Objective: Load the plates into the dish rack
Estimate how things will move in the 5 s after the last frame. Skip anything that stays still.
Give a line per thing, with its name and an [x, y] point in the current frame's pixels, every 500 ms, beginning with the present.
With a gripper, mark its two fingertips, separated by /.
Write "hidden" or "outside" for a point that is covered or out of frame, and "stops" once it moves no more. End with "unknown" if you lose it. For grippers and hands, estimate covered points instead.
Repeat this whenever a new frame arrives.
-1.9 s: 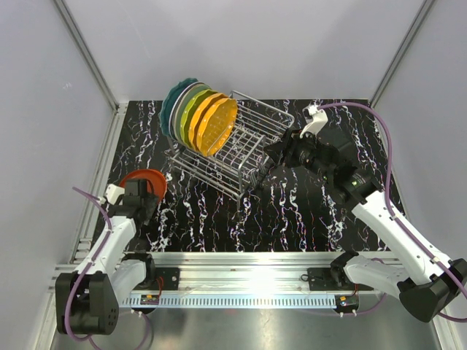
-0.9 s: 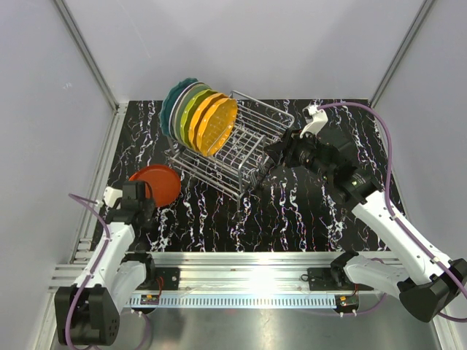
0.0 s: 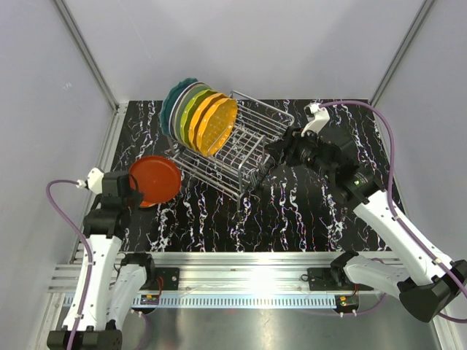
dark red plate: [154, 179] [145, 169] [139, 135] [168, 86] [227, 92] [248, 110] [242, 130] [232, 128] [226, 125] [223, 123] [222, 123]
robot's left gripper: [136, 195]/[136, 195] [126, 191]/[126, 191] [105, 156]/[105, 156] [119, 94]/[119, 94] [201, 91]/[201, 91] [227, 106]/[227, 106] [223, 125]/[223, 125] [217, 117]/[217, 117] stops
robot's right gripper: [267, 146]/[277, 144] [266, 143]/[276, 143] [261, 136]/[269, 135] [254, 117]/[260, 116] [254, 114]/[260, 113] [250, 119]/[255, 119] [241, 122]/[246, 122] [235, 124]/[239, 124] [232, 127]/[235, 128] [226, 128]/[230, 129] [226, 128]/[229, 128]

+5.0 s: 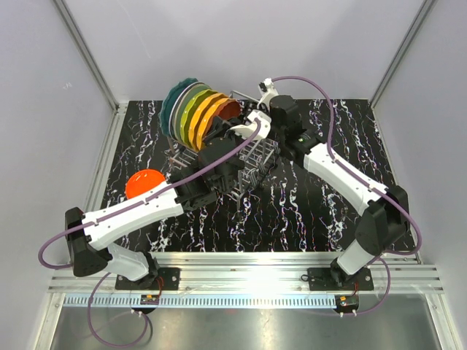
dark red plate: [222, 123] [219, 118] [220, 125] [222, 133] stops
robot's left gripper: [218, 118]/[218, 118] [214, 110]/[214, 110] [215, 116]/[216, 116] [214, 114]/[218, 118] [202, 110]/[221, 121] [156, 114]/[185, 118] [115, 162]/[141, 150] [120, 212]/[133, 193] [131, 209]/[141, 195] [138, 207]/[142, 201] [138, 204]/[140, 200]
robot's right gripper: [225, 128]/[229, 128] [221, 133]/[224, 133] [220, 136]/[223, 137] [218, 138]/[221, 139] [223, 135]/[226, 135] [231, 134]/[236, 135] [248, 138]/[254, 138] [266, 157]/[274, 158] [274, 160]/[281, 161] stops

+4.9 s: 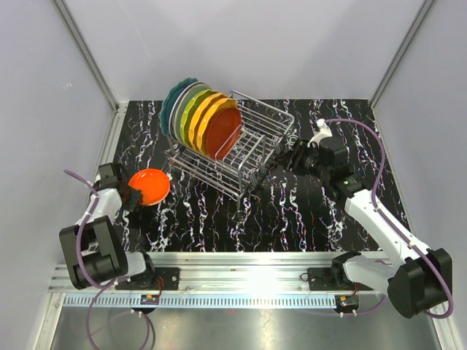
bright orange plate: [149, 187] [149, 187] [150, 187] [151, 188] [152, 190] [153, 192] [153, 194] [153, 196] [153, 196] [153, 195] [147, 193]
robot's left gripper: [138, 204]/[140, 201] [137, 204]/[139, 201] [136, 209]/[143, 198] [142, 206]/[144, 203] [142, 206]/[143, 204] [142, 209]/[143, 207] [140, 211]/[141, 209] [140, 212]/[141, 210] [140, 212]/[141, 211] [139, 209]/[139, 209] [129, 203]/[129, 203]
robot's right gripper: [276, 159]/[283, 160] [278, 157]/[284, 159] [278, 157]/[285, 158] [279, 156]/[286, 158] [280, 156]/[286, 158] [280, 156]/[287, 157] [280, 155]/[288, 157] [281, 154]/[289, 156] stops

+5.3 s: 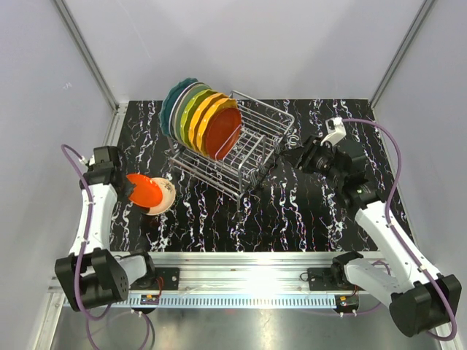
bright orange plate: [143, 190] [154, 185] [172, 173] [188, 158] [205, 143] [222, 135] [233, 131] [233, 135] hidden hidden [233, 141]
robot's left gripper: [127, 196]/[127, 196] [133, 191]/[133, 190] [146, 180]/[146, 180] [149, 167]/[149, 167] [187, 141]/[187, 141] [222, 130]/[222, 130] [223, 131]/[223, 131] [223, 132]/[223, 132] [223, 132]/[224, 133] [219, 134]/[230, 140] [207, 133]/[226, 141]
robot's right gripper: [283, 153]/[289, 154] [275, 157]/[280, 157] [251, 165]/[254, 164] [207, 171]/[210, 169] [206, 157]/[210, 155] [235, 137]/[241, 137] [235, 136]/[240, 136] [231, 138]/[236, 138] [233, 135]/[238, 135] [235, 134]/[240, 135] [241, 136]/[246, 136]

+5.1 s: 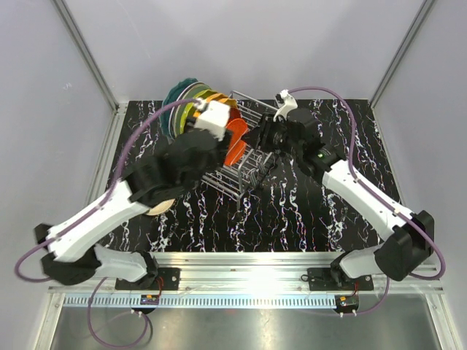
cream patterned plate: [155, 196] [155, 196] [155, 196] [155, 196] [155, 196] [157, 191] [159, 192] [156, 190] [163, 183] [182, 172] [215, 149]
robot's left gripper: [202, 135]/[222, 142] [147, 165]/[166, 160] [135, 203]/[146, 189] [147, 219]/[157, 201] [151, 220]/[158, 202] [155, 211]/[157, 204] [156, 209]/[156, 207] [144, 204]/[145, 203] [145, 192]/[146, 192] [155, 182]/[156, 182] [181, 152]/[181, 152]
robot's right gripper: [243, 137]/[248, 137] [257, 144]/[263, 144] [265, 149]/[271, 149] [275, 155]/[282, 156] [275, 155]/[281, 155] [277, 155]/[283, 155] [278, 154]/[284, 154] [278, 154]/[284, 154] [276, 155]/[281, 155] [270, 155]/[273, 154] [262, 147]/[264, 146]

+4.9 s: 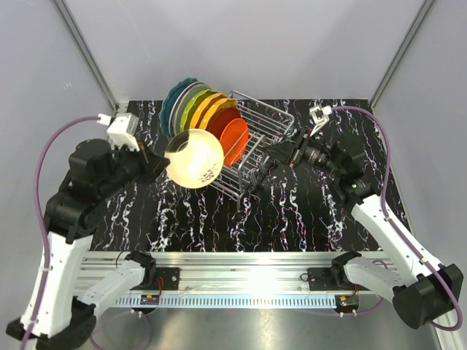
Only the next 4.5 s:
cream patterned plate: [194, 158] [235, 136] [244, 125] [240, 131] hidden hidden hidden [241, 146] stops
robot's left gripper: [169, 160]/[169, 160] [226, 127]/[227, 127] [223, 116]/[223, 117] [226, 124]/[227, 124] [224, 122]/[224, 123] [228, 131]/[228, 132] [227, 132]/[231, 135] [212, 120]/[235, 128] [137, 112]/[166, 109] [114, 167]/[140, 163]
robot's right gripper: [263, 148]/[265, 147] [265, 139]/[267, 138] [275, 140]/[282, 142] [278, 140]/[283, 142] [278, 140]/[283, 142] [278, 140]/[284, 142] [278, 141]/[284, 142] [279, 142]/[287, 143] [291, 139]/[309, 142] [309, 146]/[334, 150]

